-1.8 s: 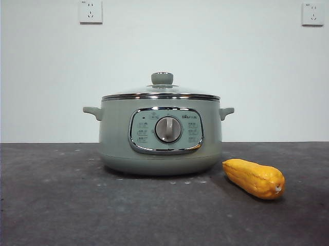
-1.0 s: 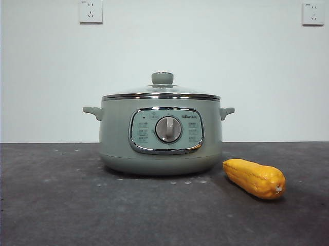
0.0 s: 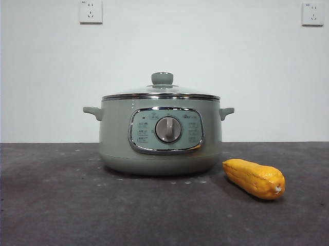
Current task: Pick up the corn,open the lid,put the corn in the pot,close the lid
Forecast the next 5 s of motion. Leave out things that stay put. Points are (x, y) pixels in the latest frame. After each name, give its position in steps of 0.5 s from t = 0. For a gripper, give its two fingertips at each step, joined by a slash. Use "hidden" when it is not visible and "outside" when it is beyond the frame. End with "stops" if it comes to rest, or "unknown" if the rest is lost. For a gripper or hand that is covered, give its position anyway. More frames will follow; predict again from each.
yellow corn: (254, 179) (254, 179) (254, 179) (254, 179) (254, 179) (254, 179) (254, 179) (255, 179) (259, 161) (273, 96) (292, 29)
right gripper: outside outside outside outside (278, 23)/(323, 57) (254, 76)/(301, 100) (236, 147)/(289, 158) (241, 185)/(288, 186) (253, 172)/(285, 163) (267, 105)/(300, 95) (286, 35)/(317, 25)

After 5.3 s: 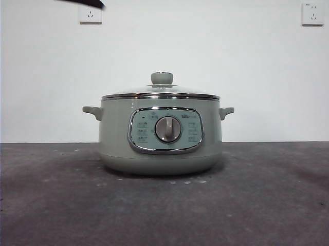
yellow corn: hidden hidden hidden hidden hidden hidden hidden (233, 16) (188, 50) hidden hidden
glass pot lid with green knob: (161, 90) (161, 90) (161, 90) (161, 90) (161, 90) (155, 63) (117, 21) (73, 0) (41, 0) hidden hidden
left gripper: (105, 8)/(138, 0) (138, 52)/(167, 38) (148, 78)/(178, 72) (149, 85)/(177, 83) (152, 84)/(175, 83) (145, 53)/(169, 51) outside outside outside outside outside
right gripper: outside outside outside outside outside outside outside (225, 17)/(251, 21) (179, 54)/(201, 58) (159, 102)/(180, 105) (156, 122)/(177, 125)

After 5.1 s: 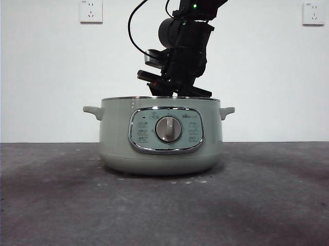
glass pot lid with green knob: hidden hidden hidden hidden hidden (28, 0) (41, 0) (75, 9) (126, 29) (148, 56) (155, 83)
left gripper: outside outside outside outside outside outside outside outside (133, 18)/(159, 16) (139, 41)/(164, 39) (148, 74)/(171, 73)
right gripper: (156, 124)/(177, 127) (156, 133)/(177, 135) (152, 136)/(175, 138) (147, 133)/(175, 135) (138, 114)/(176, 118) (139, 33)/(179, 40) outside outside outside outside outside

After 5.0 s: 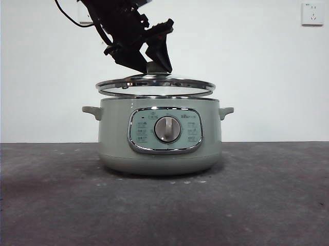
glass pot lid with green knob: (155, 83) (157, 86) (160, 88) (163, 88) (161, 89) stops
left gripper: (148, 73)/(171, 72) (149, 79)/(172, 78) (152, 81)/(174, 80) (154, 82)/(177, 81) (153, 84)/(176, 82) (151, 84)/(175, 83) (145, 69)/(172, 63) outside outside outside outside

